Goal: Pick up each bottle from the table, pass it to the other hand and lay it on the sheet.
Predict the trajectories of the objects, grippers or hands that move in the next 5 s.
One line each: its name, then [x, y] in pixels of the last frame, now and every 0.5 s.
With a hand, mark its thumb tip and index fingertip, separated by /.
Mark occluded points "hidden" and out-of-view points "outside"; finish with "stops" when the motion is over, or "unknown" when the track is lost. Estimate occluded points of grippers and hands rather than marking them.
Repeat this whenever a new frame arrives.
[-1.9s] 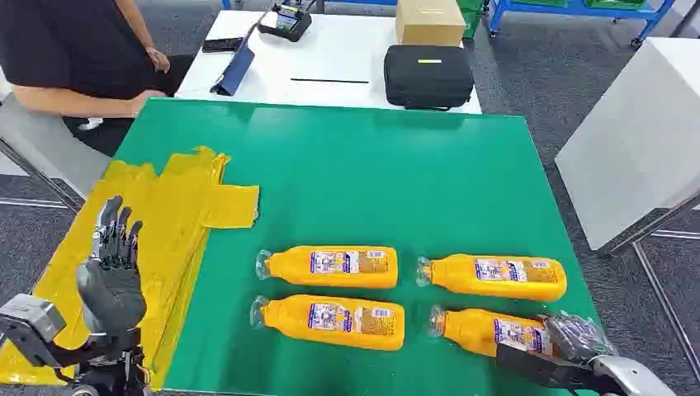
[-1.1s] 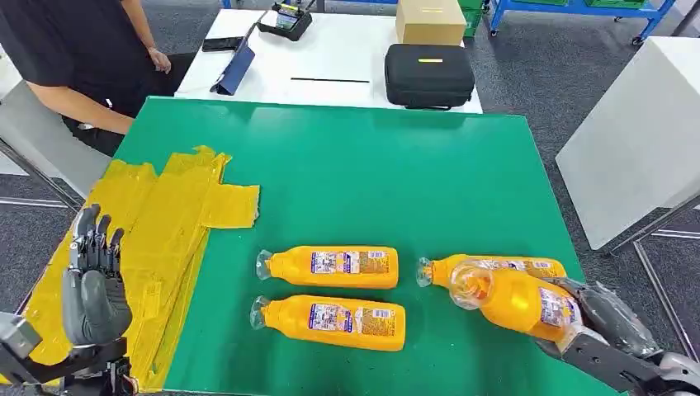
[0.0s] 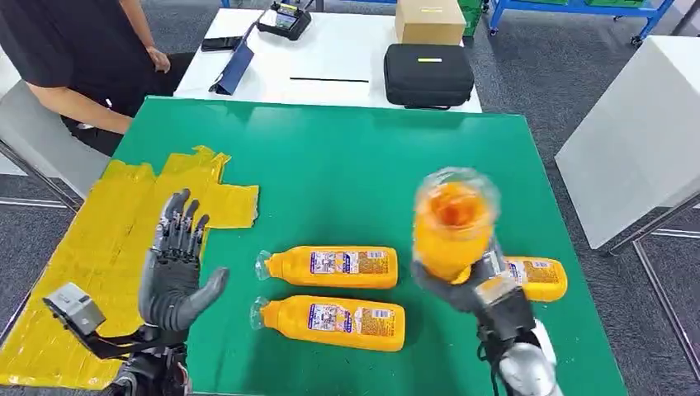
orange detergent bottle: [454, 235] [359, 232] [314, 215] [282, 194] [246, 204] [216, 230] [211, 251] [210, 265] [173, 271] [142, 281] [133, 293]
left robot hand: [223, 271]/[207, 217] [234, 274]/[219, 218] [243, 269]/[228, 213] [251, 262]/[235, 207] [255, 259]/[237, 204] [252, 256]/[238, 199] [251, 267]/[242, 219] [252, 278]/[242, 233] [217, 278]/[195, 239] [182, 283]/[160, 248] [166, 297]/[152, 259]
right robot hand: [416, 268]/[481, 228] [351, 271]/[390, 218] [319, 260]/[352, 203] [296, 245]/[326, 188] [272, 252]/[295, 193] [255, 272]/[267, 216] [256, 293]/[257, 231] [259, 307]/[255, 242] [286, 328]/[303, 238] [320, 349]/[342, 242] [348, 364]/[354, 256]
human hand on the left: outside outside outside [122, 2]/[133, 0] [101, 7]/[101, 15] [74, 25]/[89, 44] [95, 11]/[105, 23] [104, 4]/[111, 12] [106, 3]/[112, 12] stops
human hand on the right: [156, 68]/[167, 72] [156, 68]/[167, 72] [146, 66]/[156, 74] [134, 63]/[142, 77] outside outside [68, 72]/[79, 85] [67, 70]/[77, 83] stops

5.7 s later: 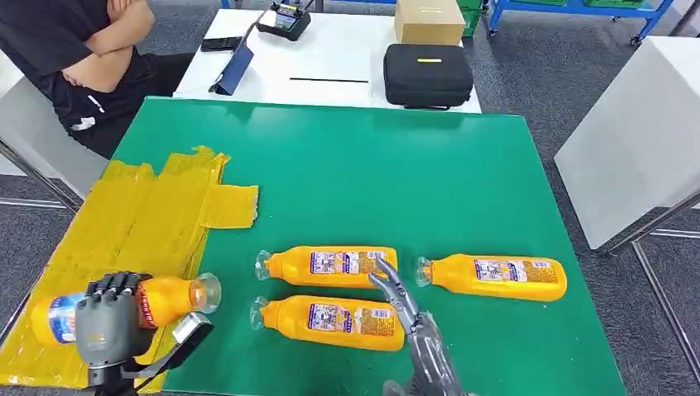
orange detergent bottle: [120, 310] [154, 310] [166, 298] stops
left robot hand: [142, 317]/[142, 276] [173, 319]/[176, 278] [188, 310]/[178, 260] [190, 287]/[156, 237] [115, 285]/[107, 228] [11, 289]/[44, 218] [13, 280]/[49, 208] [34, 256]/[70, 188] [44, 253]/[80, 188] [47, 254]/[84, 191] [51, 247]/[90, 185]
right robot hand: [388, 386]/[371, 276] [358, 389]/[340, 286] [332, 386]/[347, 279] [329, 378]/[358, 281] [342, 371]/[363, 283] [346, 367]/[358, 284] [329, 367]/[328, 287] [343, 374]/[335, 301] [363, 370]/[364, 295] stops

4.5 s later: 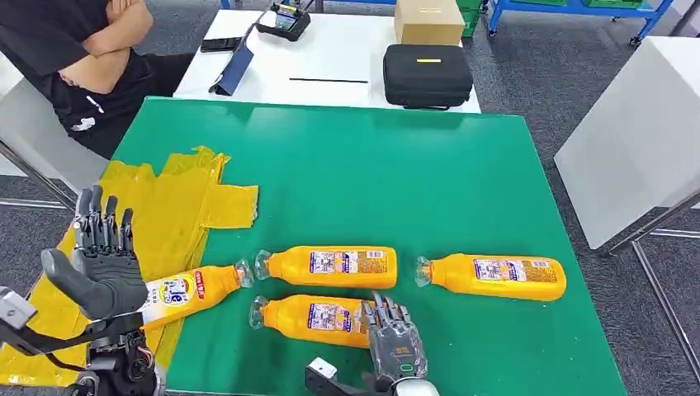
orange detergent bottle: [166, 299] [166, 299] [166, 299] [164, 300] [160, 298] [163, 300] [163, 300] [163, 300] [163, 300] [171, 216] [180, 131]
orange detergent bottle: [334, 322] [334, 322] [328, 323] [320, 313] [308, 308] [305, 310] [332, 275] [360, 241] [387, 207] [332, 232] [276, 258]
orange detergent bottle: [497, 277] [497, 277] [497, 277] [491, 275] [482, 272] [493, 277] stops
left robot hand: [47, 254]/[84, 191] [51, 247]/[90, 185] [50, 244]/[89, 182] [52, 238]/[93, 176] [54, 232]/[93, 171] [118, 236]/[133, 179] [160, 249]/[177, 194] [203, 263]/[220, 209] [245, 276]/[264, 224] [246, 279]/[264, 229] [247, 282]/[265, 234]
right robot hand: [365, 374]/[364, 301] [365, 372]/[365, 299] [359, 363]/[354, 300] [349, 350]/[343, 292] [337, 345]/[330, 288] [324, 366]/[337, 303] [345, 331]/[367, 271] [365, 295]/[397, 239] [386, 259]/[427, 207] [348, 281]/[372, 224] [310, 303]/[318, 241]
human hand on the left: [110, 4]/[115, 18] [105, 3]/[110, 14] [104, 4]/[109, 16] [102, 8]/[107, 21] [100, 15]/[105, 30] [105, 8]/[109, 21] [119, 92]/[114, 109] [133, 176]/[118, 198] [147, 260]/[122, 287] [160, 201]/[151, 224] [174, 142]/[180, 161]
human hand on the right: [63, 73]/[74, 85] [65, 71]/[74, 83] [60, 73]/[70, 85] [57, 80]/[68, 91] [61, 88]/[71, 98] [62, 80]/[73, 90] [88, 74]/[100, 83] [114, 68]/[127, 77] [140, 62]/[153, 70] stops

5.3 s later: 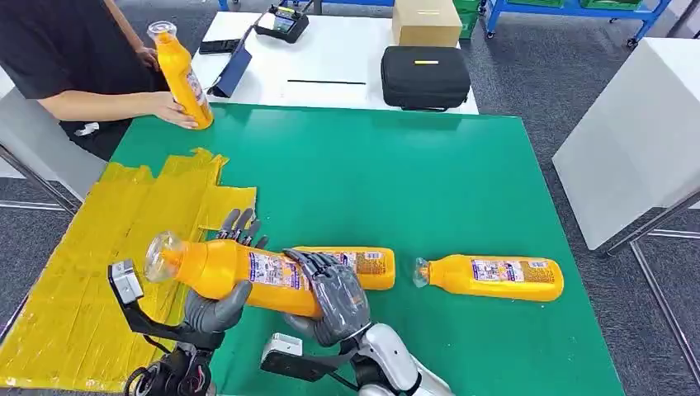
orange detergent bottle: [243, 273] [206, 268] [169, 263] [83, 273] [63, 288] [111, 292] [160, 290] [175, 280] [176, 280] [176, 280] [176, 288]
left robot hand: [247, 284]/[266, 237] [221, 274]/[223, 236] [195, 264]/[179, 234] [94, 296]/[88, 240] [87, 323]/[93, 258] [146, 317]/[150, 266] [185, 303]/[187, 262] [196, 293]/[200, 258] [198, 293]/[202, 260] [198, 293]/[202, 260] [86, 321]/[113, 252]
right robot hand: [287, 316]/[285, 252] [289, 327]/[299, 256] [292, 337]/[313, 261] [331, 332]/[375, 246] [362, 325]/[407, 232] [367, 320]/[402, 227] [369, 312]/[401, 223] [371, 300]/[404, 216] [373, 296]/[406, 213] [373, 295]/[407, 212] [410, 325]/[453, 242]
human hand on the left: [182, 106]/[197, 124] [148, 62]/[161, 72] [114, 18]/[126, 21] [112, 83]/[121, 91] outside outside outside outside outside outside outside
human hand on the right: [143, 62]/[154, 70] [143, 62]/[154, 70] [143, 62]/[154, 70] [143, 62]/[154, 74] [146, 64]/[155, 79] [152, 67]/[159, 82] stops

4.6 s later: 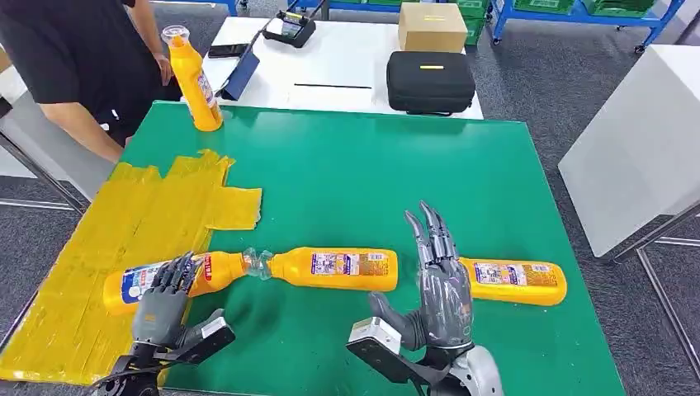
orange detergent bottle: [176, 280] [176, 289] [177, 287] [168, 278] [122, 213] [119, 126] [139, 78] stops
left robot hand: [198, 293]/[202, 260] [58, 328]/[91, 250] [1, 348]/[14, 235] [0, 352]/[2, 219] [0, 355]/[3, 210] [0, 351]/[5, 200] [0, 348]/[10, 186] [0, 337]/[19, 190] [0, 334]/[12, 188] [0, 329]/[7, 183] [0, 326]/[3, 180]
right robot hand: [373, 295]/[407, 212] [419, 332]/[465, 249] [452, 336]/[506, 259] [448, 317]/[497, 241] [452, 322]/[488, 245] [486, 322]/[515, 247] [513, 322]/[542, 246] [524, 315]/[551, 242] [514, 310]/[538, 240] [515, 309]/[527, 240] [517, 308]/[518, 240]
human hand on the left: outside [140, 101]/[143, 109] [148, 155]/[148, 170] [149, 234]/[139, 266] [107, 207]/[107, 243] [114, 150]/[130, 171] [139, 101]/[154, 120] [136, 129]/[140, 140] outside outside outside

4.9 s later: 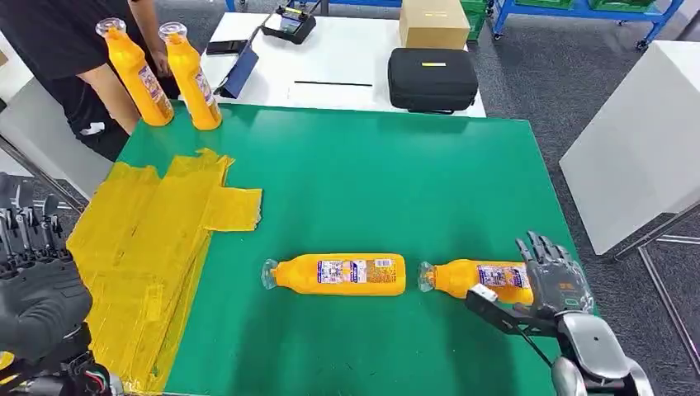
orange detergent bottle: [500, 282] [499, 279] [498, 276] [498, 275] [494, 266] [483, 255] [476, 231] [474, 197] [421, 172] [343, 171] [264, 176]
left robot hand: [0, 326]/[2, 179] [0, 326]/[7, 183] [0, 326]/[12, 187] [0, 325]/[9, 187] [0, 310]/[2, 182] [0, 301]/[4, 179] [20, 295]/[17, 199] [53, 284]/[36, 236] [115, 262]/[94, 217] [165, 252]/[145, 202] [209, 246]/[191, 193]
right robot hand: [516, 308]/[518, 240] [520, 305]/[516, 243] [525, 302]/[514, 247] [527, 300]/[514, 249] [521, 288]/[507, 244] [510, 276]/[494, 238] [488, 259]/[492, 223] [458, 234]/[496, 202] [391, 216]/[446, 187] [333, 218]/[374, 181] [281, 224]/[301, 178]

